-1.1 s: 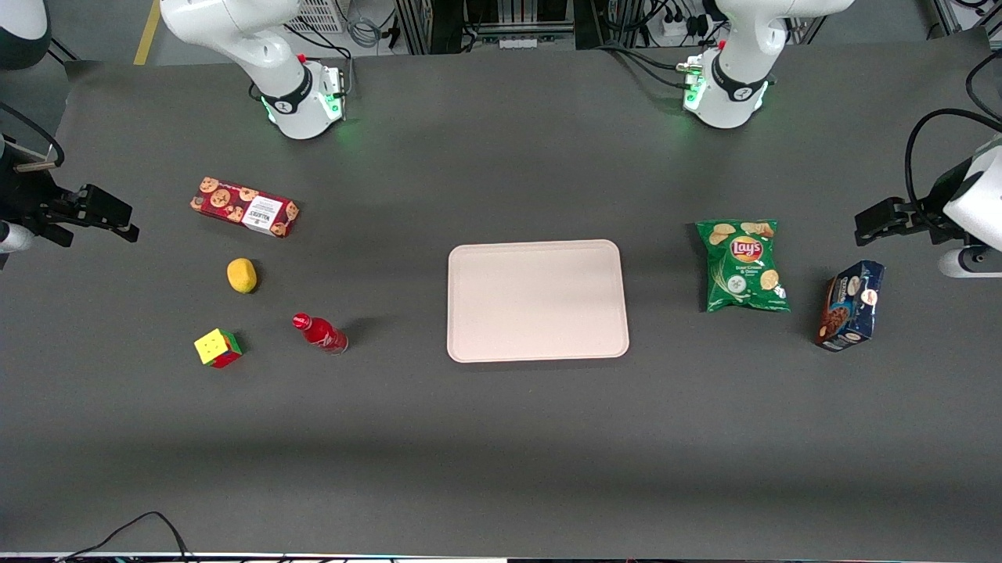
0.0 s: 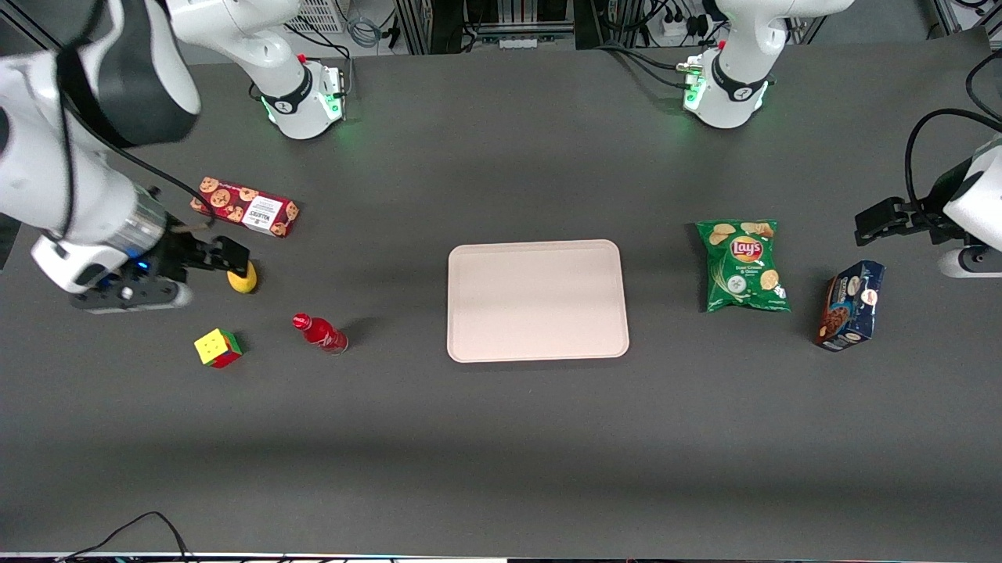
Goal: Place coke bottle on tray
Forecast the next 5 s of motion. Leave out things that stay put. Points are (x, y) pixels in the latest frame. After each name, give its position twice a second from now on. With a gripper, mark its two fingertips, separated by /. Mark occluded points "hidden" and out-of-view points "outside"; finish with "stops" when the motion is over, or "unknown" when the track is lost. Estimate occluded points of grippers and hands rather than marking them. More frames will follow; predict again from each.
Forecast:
red coke bottle: (321, 333) (321, 333) (321, 333) (321, 333) (321, 333) (321, 333) (321, 333) (320, 333) (312, 319) (295, 287) (345, 280)
gripper: (188, 278)/(244, 274) (252, 310)/(301, 305) (274, 320)/(320, 315) (278, 324)/(324, 319) (280, 326)/(325, 321) (286, 329)/(325, 324) (294, 329)/(319, 326) (300, 329)/(316, 326) (286, 321)/(303, 319) (252, 270)/(272, 267) (316, 250)/(337, 249)

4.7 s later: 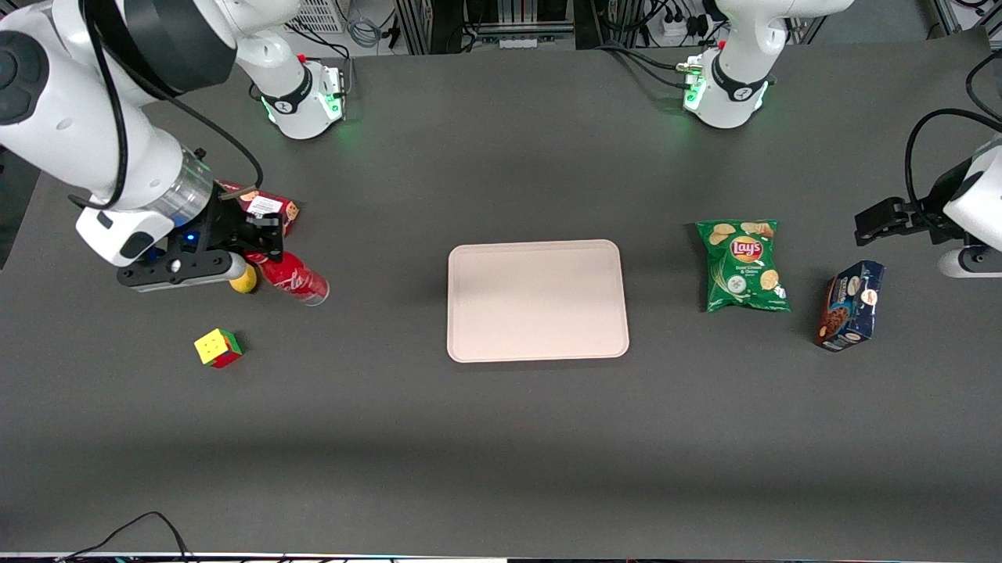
red coke bottle: (290, 277) (369, 281) (447, 285) (471, 302) stops
gripper: (261, 260)/(281, 258) (350, 245)/(370, 245) (425, 265)/(444, 266) (456, 290)/(473, 291) (458, 294)/(474, 295) (457, 297)/(473, 298) (461, 297)/(477, 298) (461, 297)/(478, 299) (448, 296)/(492, 301) (440, 301)/(488, 306) (348, 307)/(402, 309)

